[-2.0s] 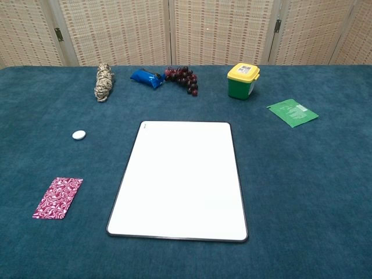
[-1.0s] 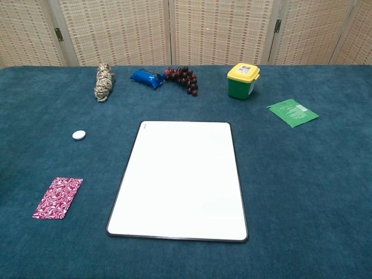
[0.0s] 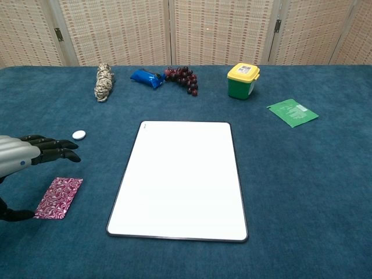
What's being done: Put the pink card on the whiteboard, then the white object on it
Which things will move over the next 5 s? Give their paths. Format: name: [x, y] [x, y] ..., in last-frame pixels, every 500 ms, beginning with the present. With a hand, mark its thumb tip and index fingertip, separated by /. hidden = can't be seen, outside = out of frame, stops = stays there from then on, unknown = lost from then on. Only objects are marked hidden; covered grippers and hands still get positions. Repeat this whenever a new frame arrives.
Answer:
pink patterned card: [58, 198] [58, 198] [58, 198] [58, 198] [56, 197] [59, 181] [128, 150] [166, 164] [166, 176] stops
silver and black robot hand: [34, 214]/[80, 160] [41, 223]/[85, 172] [47, 220]/[87, 173] [45, 220]/[82, 177] [46, 218]/[79, 179] [48, 203]/[81, 164] [114, 171]/[150, 135] [149, 180]/[188, 145] [133, 157]/[166, 121] [98, 134]/[114, 115] [79, 136]/[91, 121]

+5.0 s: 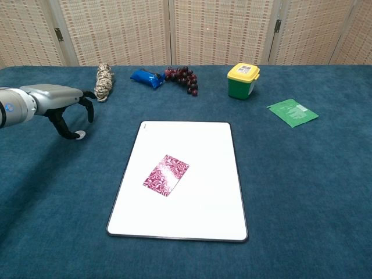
round white magnet: [79, 135] [79, 135] [79, 135] [79, 135] [91, 130] [128, 136] [157, 153] [169, 163] [171, 167] [173, 170] [173, 170]
silver and black robot hand: [79, 136]/[91, 121] [76, 138]/[83, 127] [77, 139]/[83, 129] [78, 140]/[83, 130] [89, 135]/[96, 125] [124, 142]/[135, 130] [152, 160]/[164, 148] [165, 169]/[176, 158] [162, 166]/[176, 151] [139, 135]/[166, 96] [30, 101]/[48, 65]

